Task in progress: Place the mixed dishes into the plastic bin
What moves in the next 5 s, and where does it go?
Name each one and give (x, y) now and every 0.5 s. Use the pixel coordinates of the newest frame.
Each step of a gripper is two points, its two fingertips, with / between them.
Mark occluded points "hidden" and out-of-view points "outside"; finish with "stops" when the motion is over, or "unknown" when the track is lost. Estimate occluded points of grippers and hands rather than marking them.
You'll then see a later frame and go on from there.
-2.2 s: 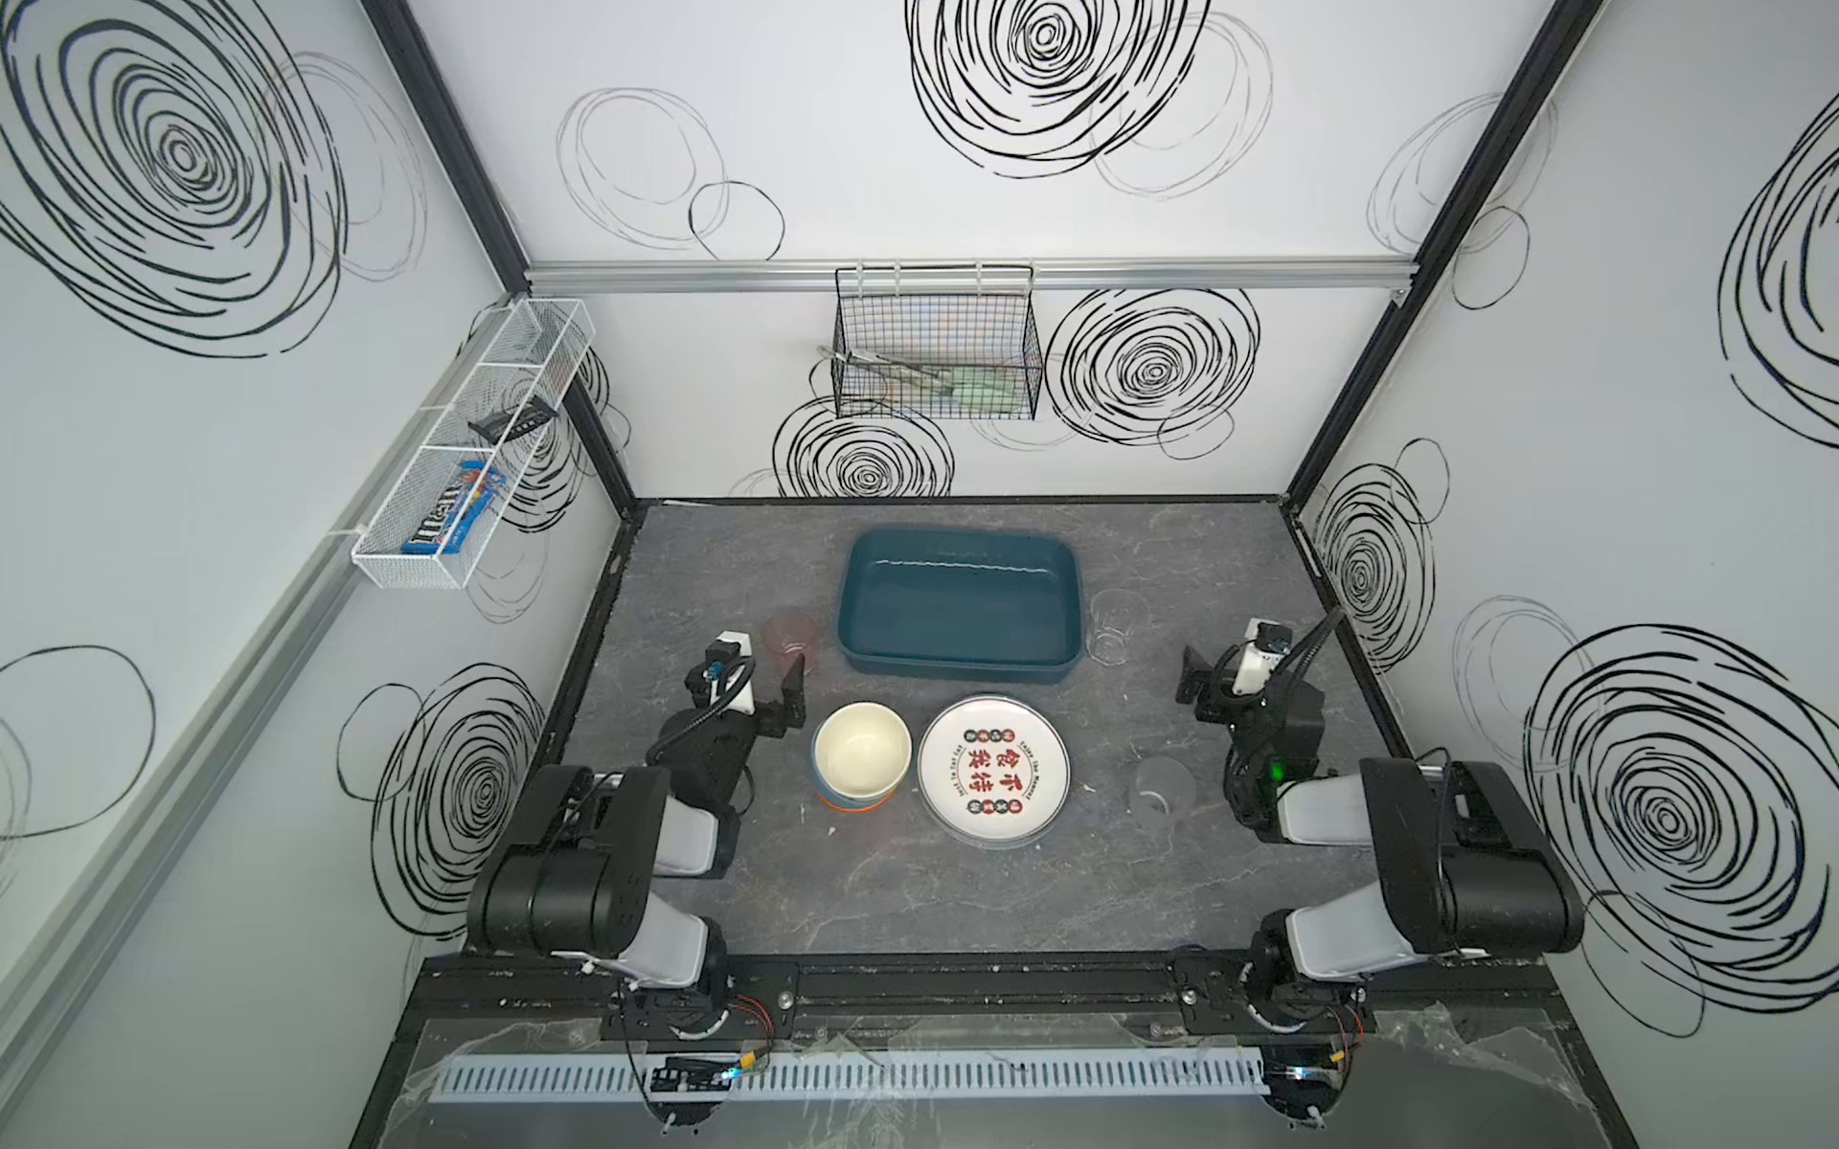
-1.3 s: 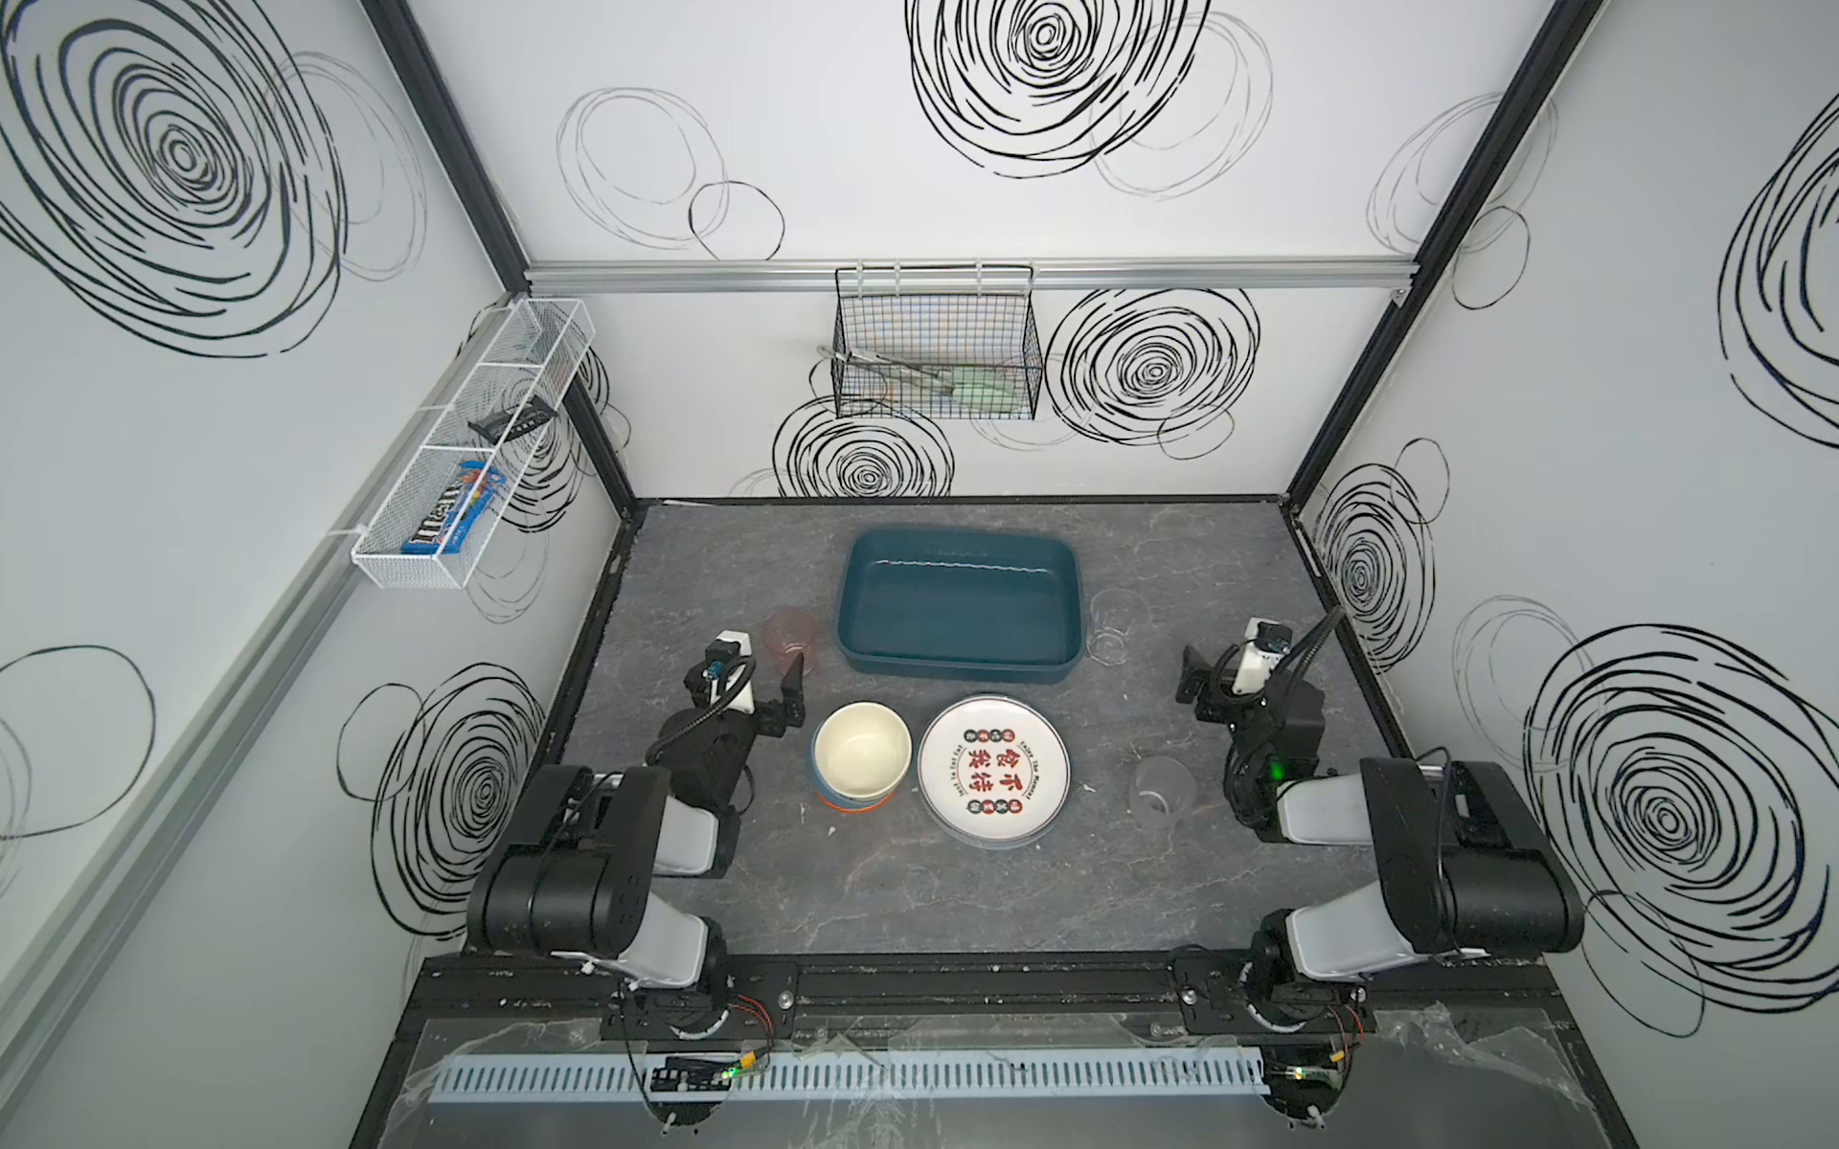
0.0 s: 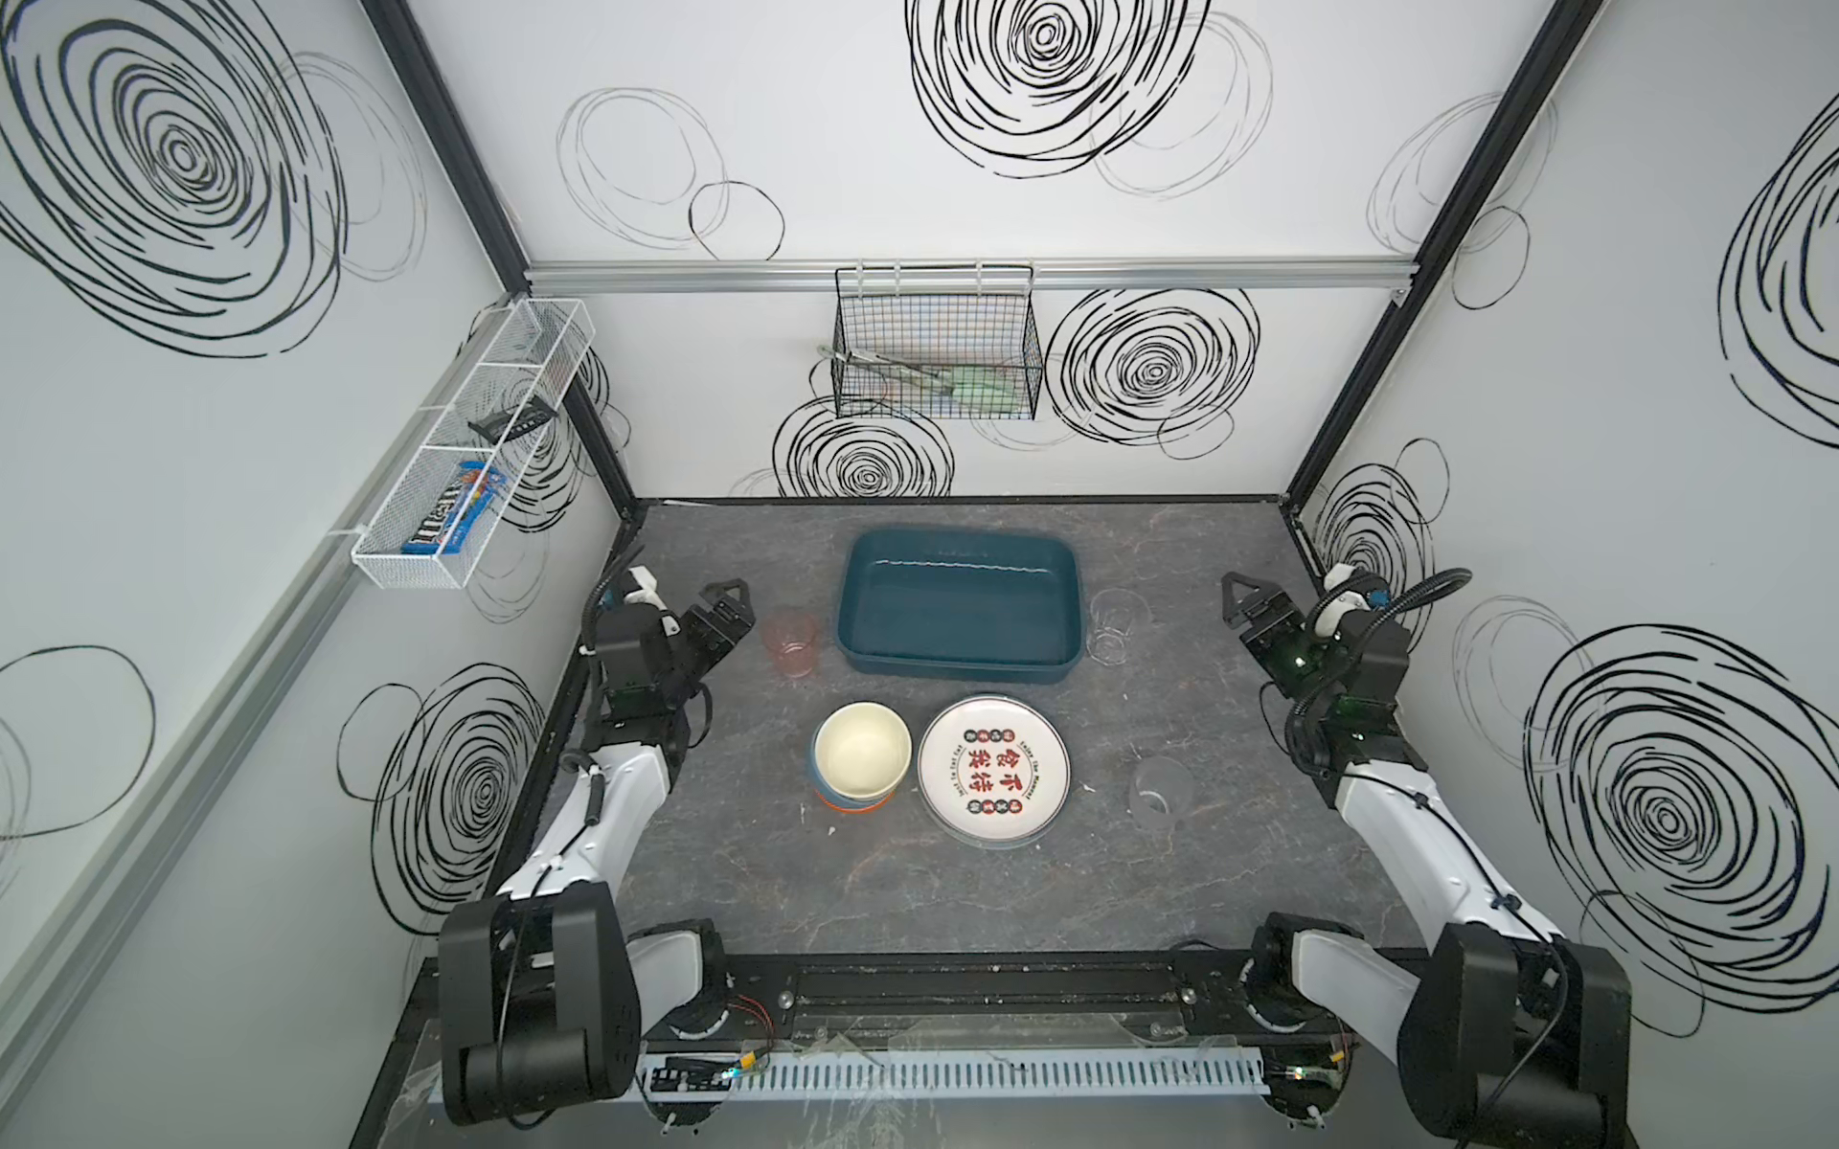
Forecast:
robot's left gripper: (703, 621)/(741, 583) (860, 613)/(892, 604) (958, 653)/(1004, 659) (950, 681)/(998, 698) (945, 693)/(998, 711) (945, 708)/(996, 724) (954, 721)/(998, 733) (954, 715)/(1003, 725) (949, 727)/(1003, 734) (946, 770)/(1000, 775) (926, 763)/(980, 767)
robot's right gripper: (1231, 576)/(1260, 610) (1152, 623)/(1173, 638) (1096, 682)/(1125, 694) (1083, 704)/(1117, 716) (1092, 697)/(1125, 709) (1091, 707)/(1123, 719) (1080, 729)/(1108, 739) (1062, 755)/(1092, 764) (1055, 740)/(1087, 746) stops

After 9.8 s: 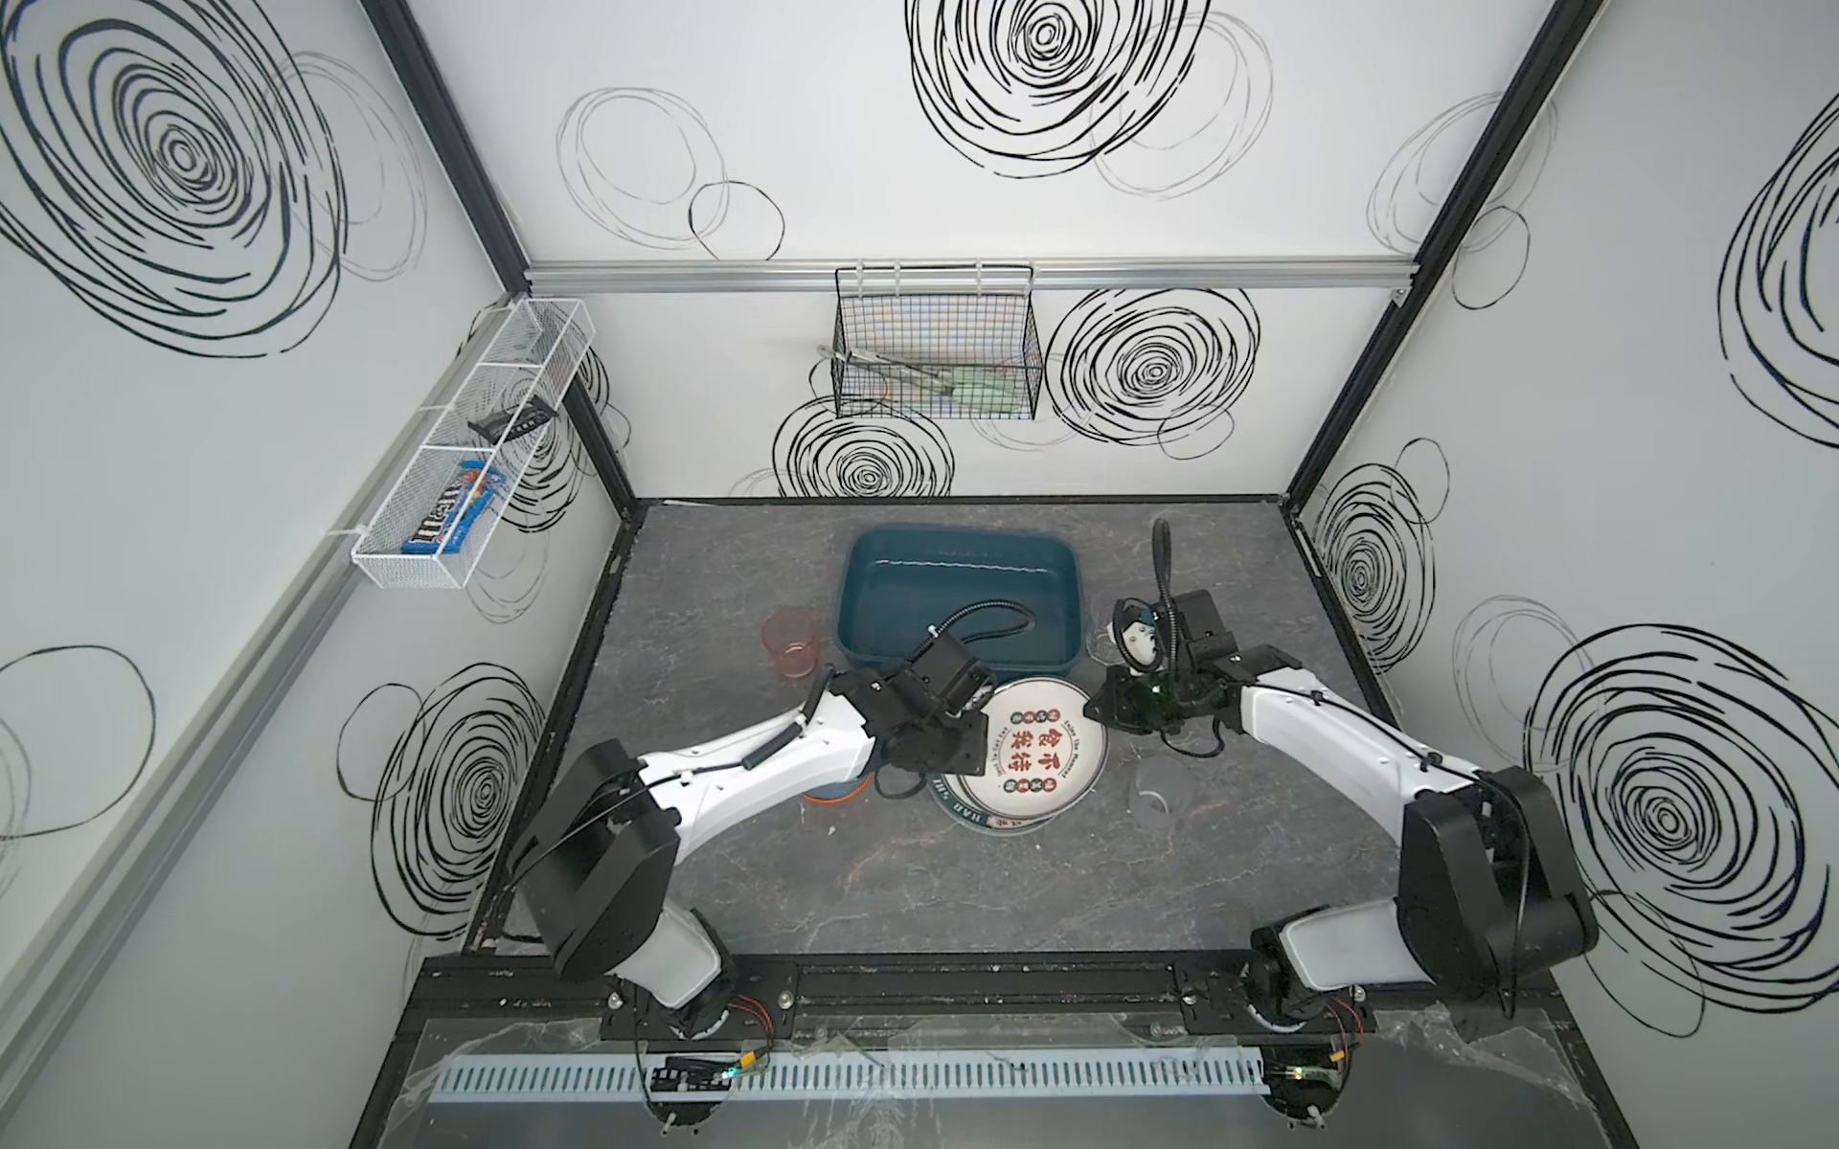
white plate with red characters: (1029, 747) (1029, 712) (1014, 669) (965, 615) (931, 582) (919, 588) (917, 601) stops
robot's left gripper: (962, 748)/(999, 748) (930, 704)/(975, 700) (880, 671)/(931, 657) (820, 666)/(871, 642) (804, 683)/(852, 654) (796, 690)/(843, 660) (796, 692)/(843, 662) (798, 697)/(845, 666) (817, 701)/(864, 675) (881, 704)/(935, 694) (927, 728)/(986, 729)
robot's right gripper: (1083, 711)/(1084, 711) (1087, 676)/(1089, 676) (1075, 637)/(1076, 638) (1022, 580)/(1023, 580) (983, 555)/(984, 555) (969, 561)/(970, 562) (965, 577)/(966, 577) (962, 574)/(975, 582) (986, 548)/(1004, 556) (1028, 583)/(1047, 588) (1062, 672)/(1084, 675)

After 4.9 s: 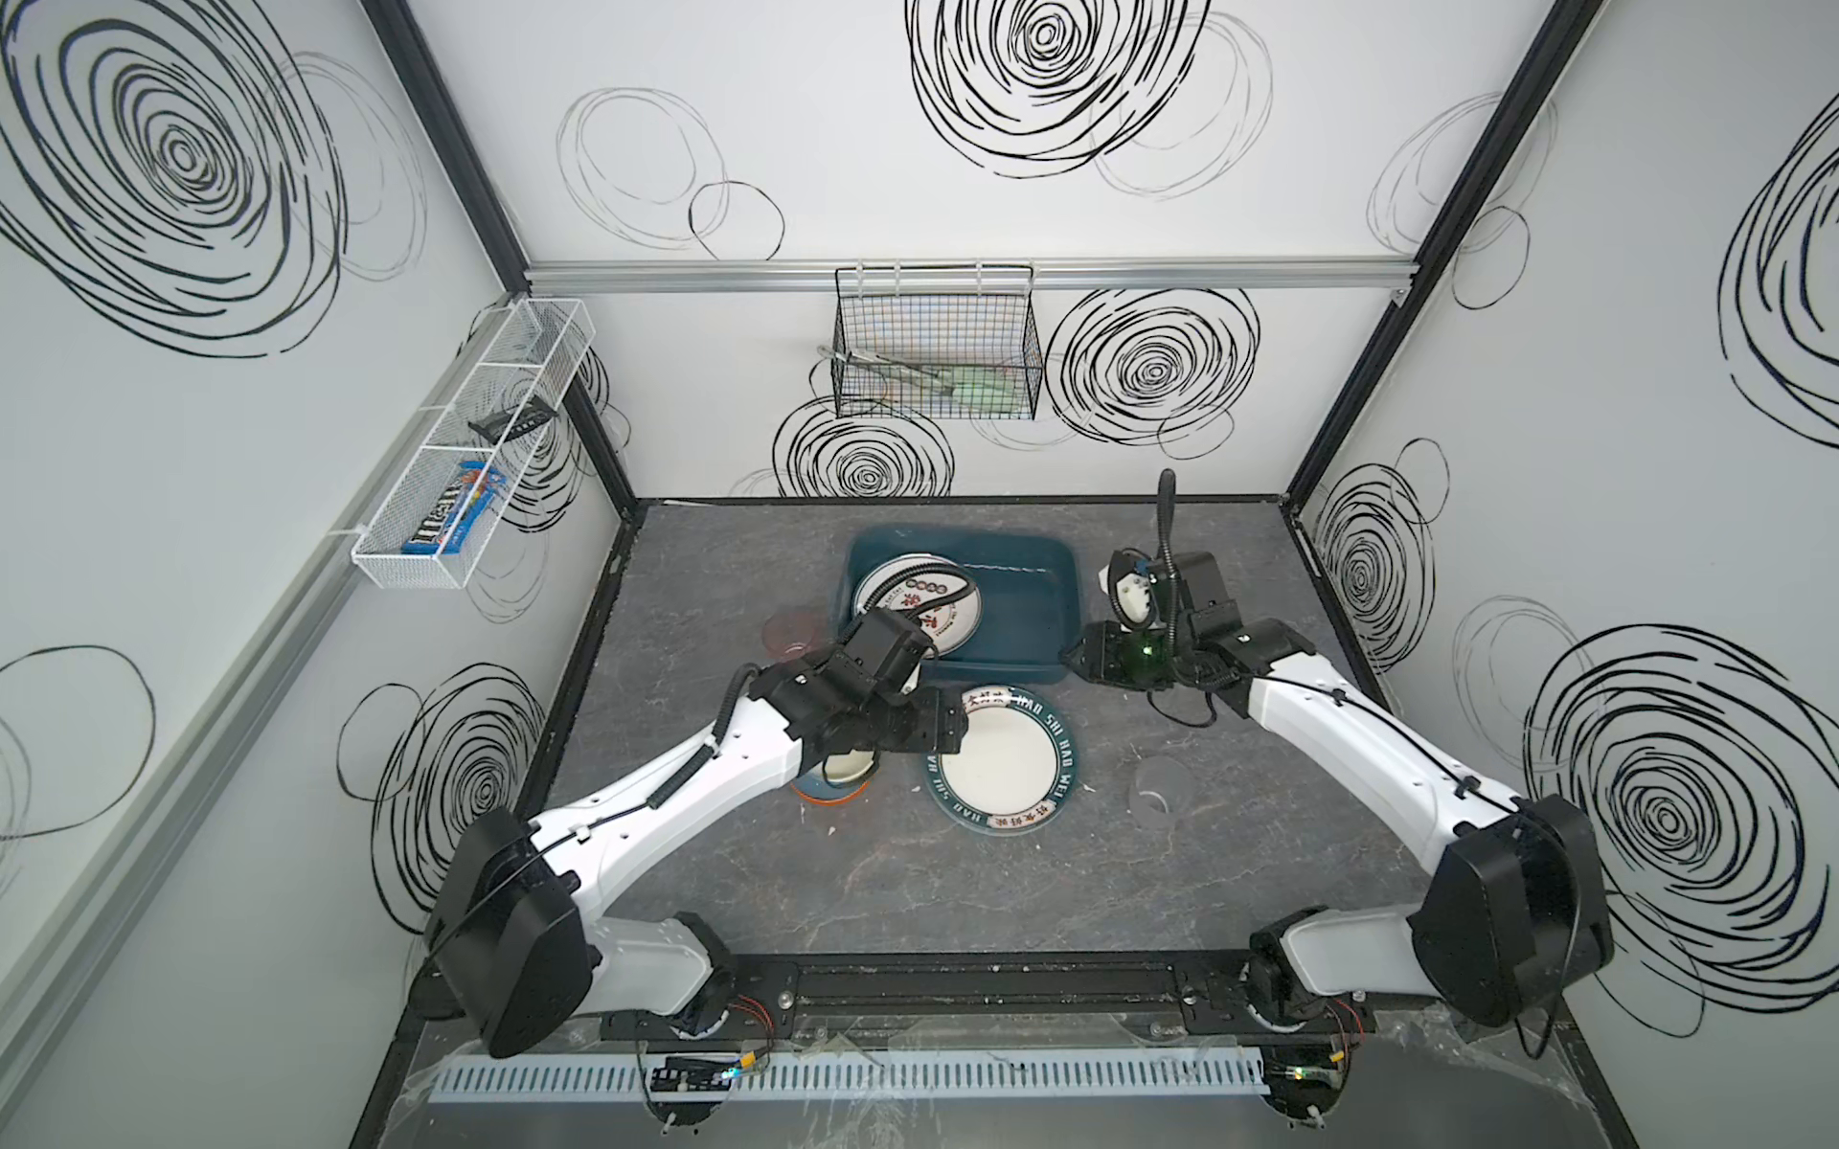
plate with green lettered rim: (1000, 758) (1000, 758) (1000, 758) (1001, 758) (1007, 758) (1015, 758) (1020, 758) (1023, 756) (1018, 753) (1022, 728) (1021, 693)
robot's left gripper: (918, 722)/(976, 722) (935, 739)/(994, 741) (938, 756)/(996, 758) (943, 756)/(998, 758) (946, 755)/(1000, 756) (951, 759)/(1005, 760) (955, 761)/(1005, 762) (959, 761)/(1007, 763) (956, 760)/(1006, 761) (954, 729)/(1007, 728) (918, 688)/(973, 680)
robot's right gripper: (1058, 655)/(1078, 659) (1065, 696)/(1089, 700) (1074, 707)/(1098, 711) (1071, 707)/(1094, 712) (1070, 710)/(1093, 714) (1067, 715)/(1090, 720) (1065, 725)/(1085, 729) (1067, 735)/(1077, 738) (1071, 727)/(1075, 729) (1086, 707)/(1088, 707) (1081, 665)/(1083, 665)

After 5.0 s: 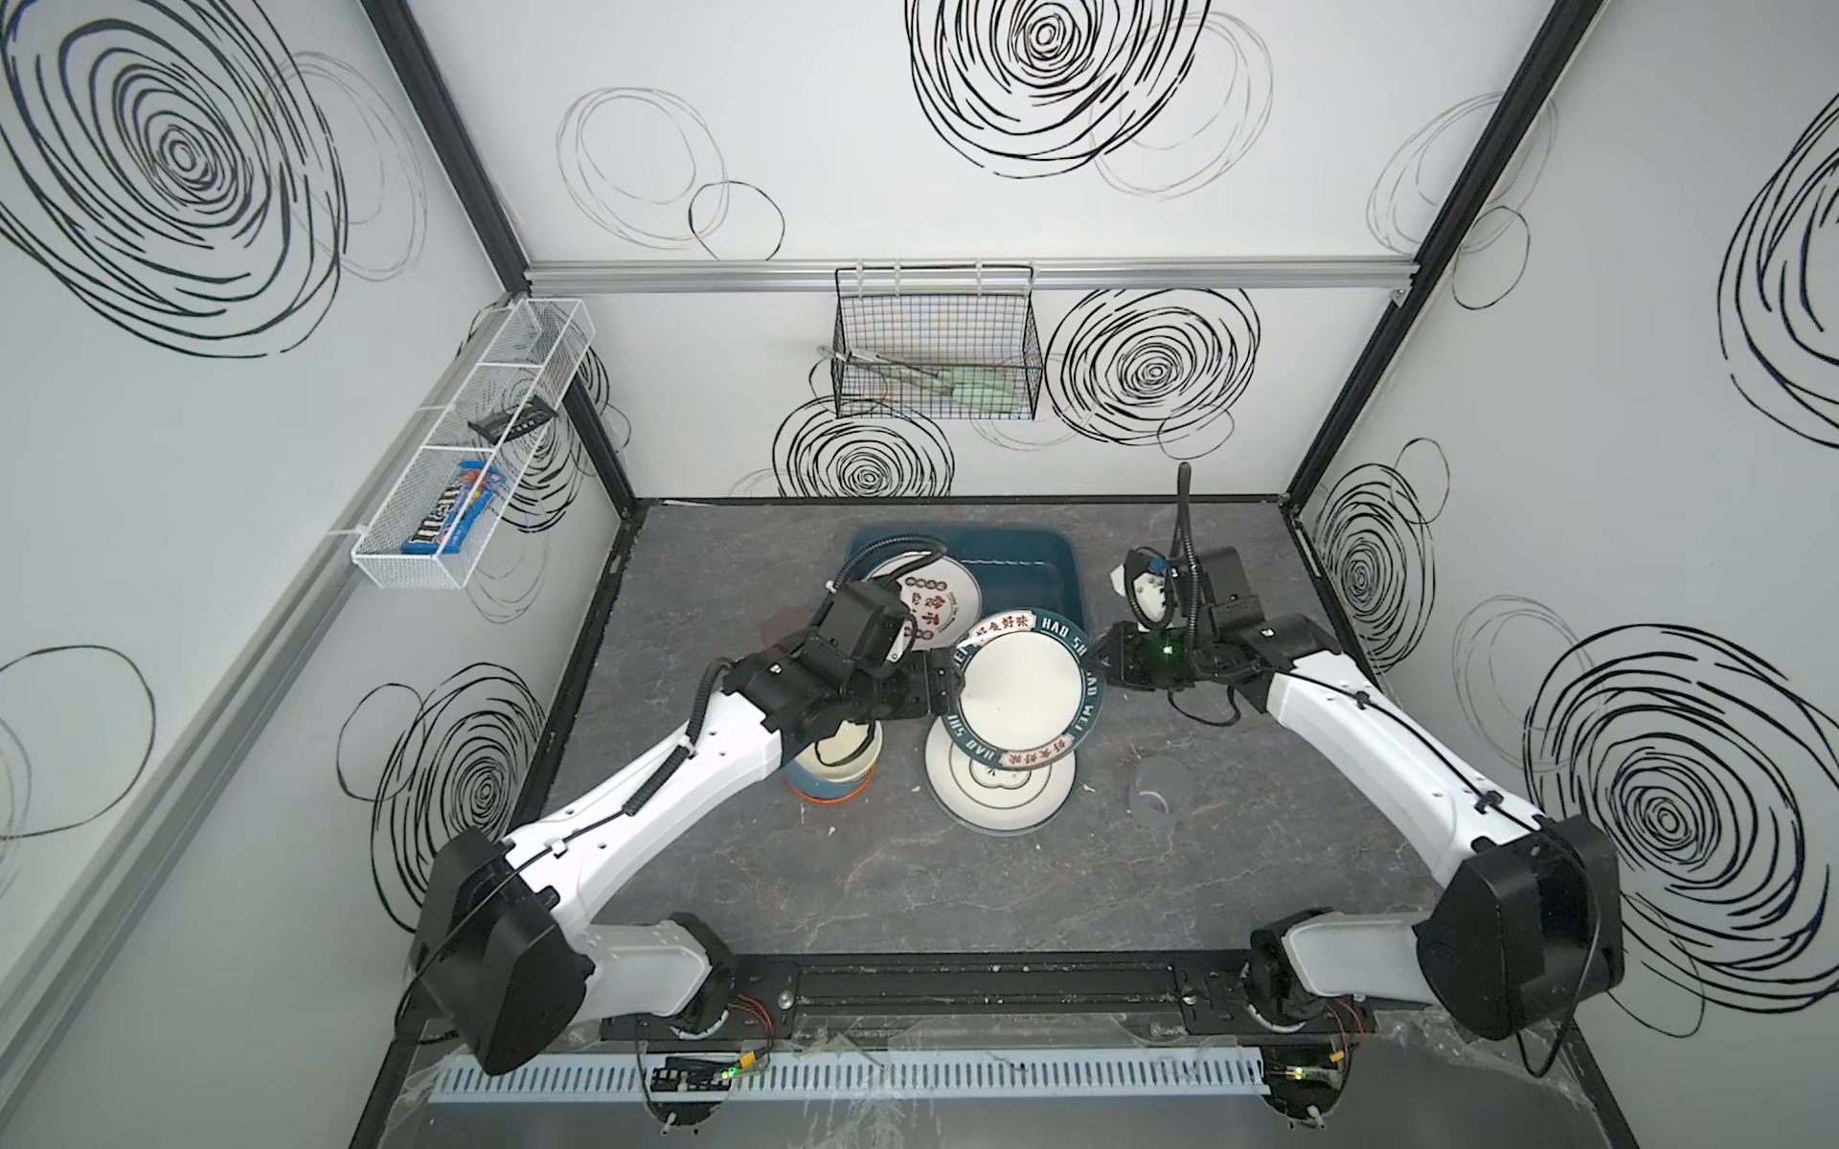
plate with green lettered rim: (1020, 689) (991, 635) (960, 595) (934, 589) (930, 595) stops
robot's left gripper: (915, 685)/(970, 677) (866, 659)/(917, 643) (842, 649)/(891, 627) (839, 651)/(887, 628) (838, 659)/(886, 636) (839, 661)/(886, 639) (840, 671)/(887, 648) (856, 680)/(905, 661) (895, 704)/(947, 697) (927, 734)/(981, 731) (941, 758)/(995, 756)
robot's right gripper: (1080, 662)/(1083, 663) (1054, 611)/(1056, 612) (1015, 576)/(1017, 577) (985, 568)/(987, 569) (981, 571)/(983, 572) (976, 575)/(978, 576) (974, 577)/(988, 583) (985, 579)/(1007, 586) (1017, 594)/(1043, 600) (1060, 662)/(1082, 666) (1068, 693)/(1090, 698)

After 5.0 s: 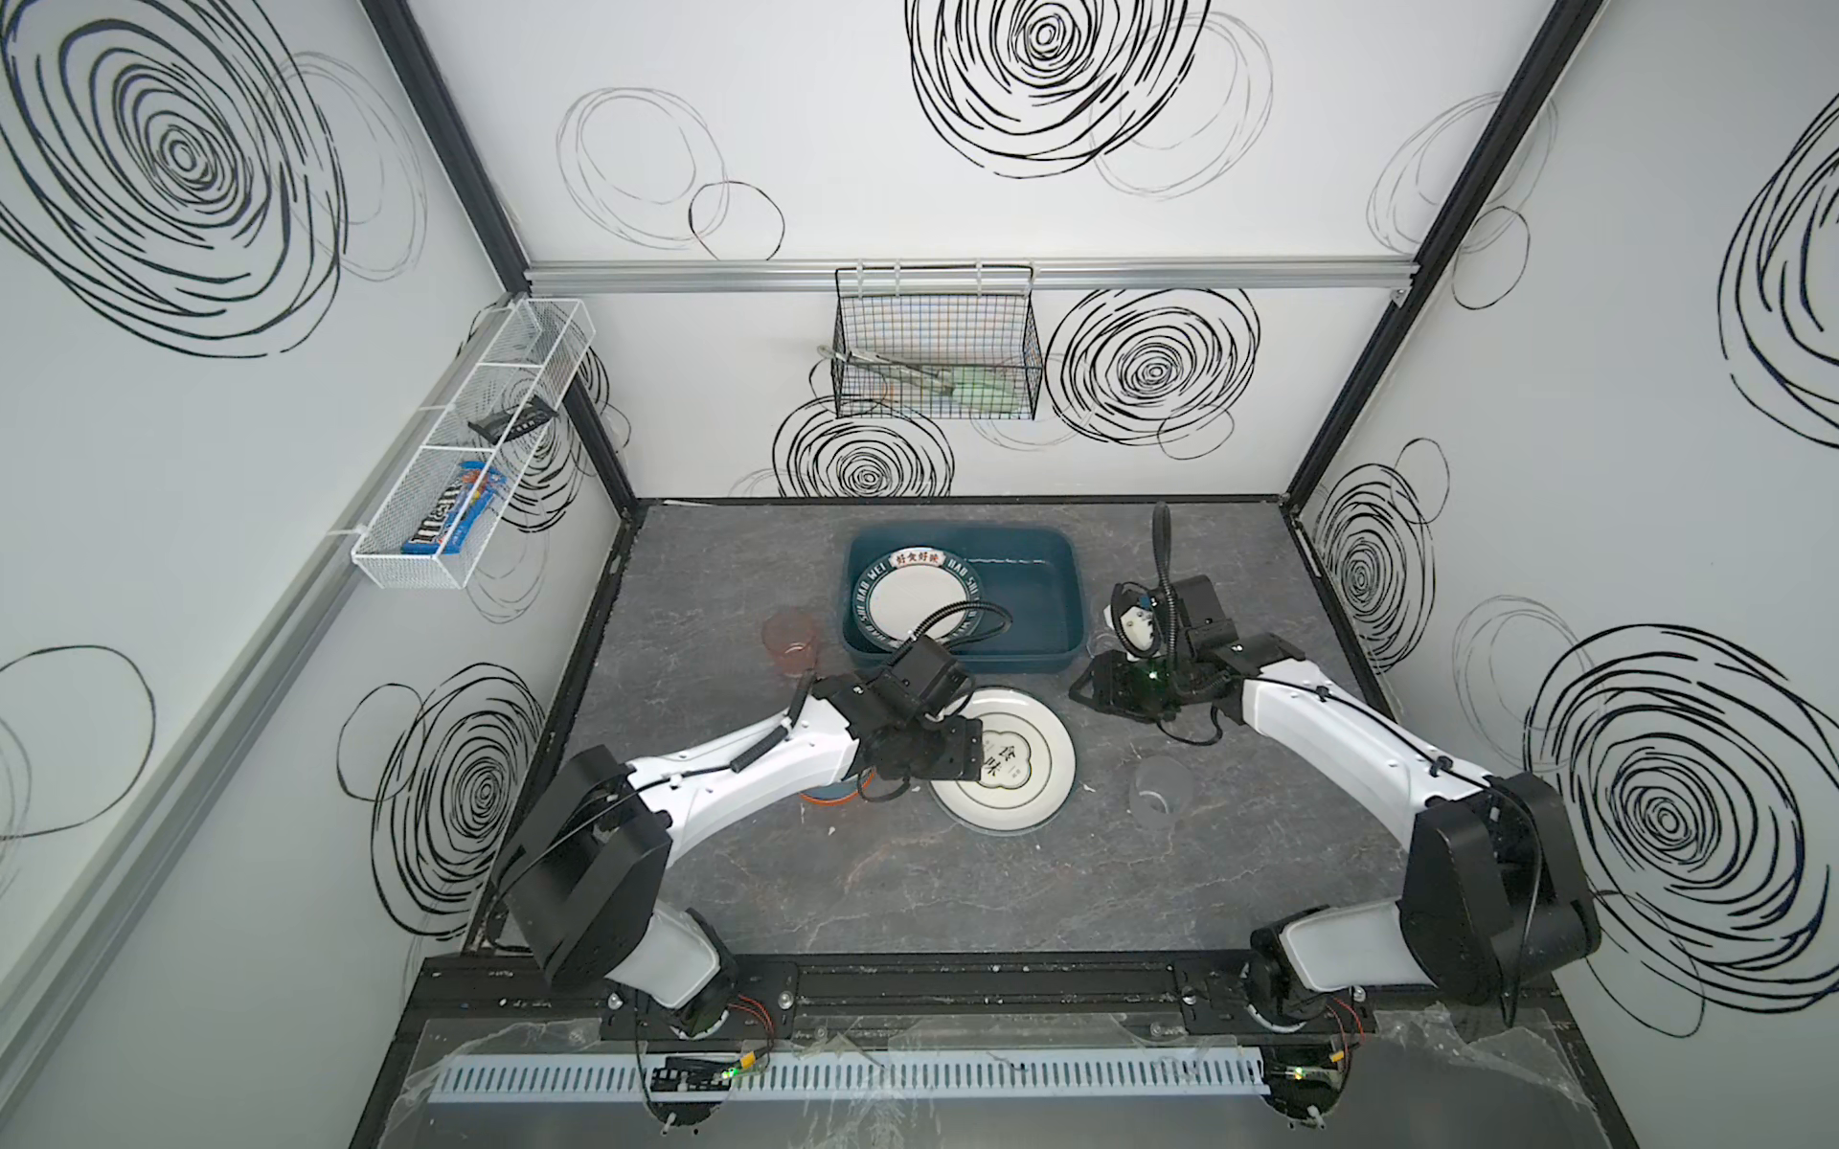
robot's right gripper: (1068, 693)/(1090, 698) (1066, 701)/(1088, 706) (1066, 701)/(1089, 706) (1065, 709)/(1087, 714) (1058, 720)/(1081, 726) (1045, 726)/(1068, 732) (1042, 728)/(1065, 734) (1045, 723)/(1070, 728) (1043, 726)/(1071, 732) (1047, 723)/(1075, 728) (1032, 732)/(1061, 738)

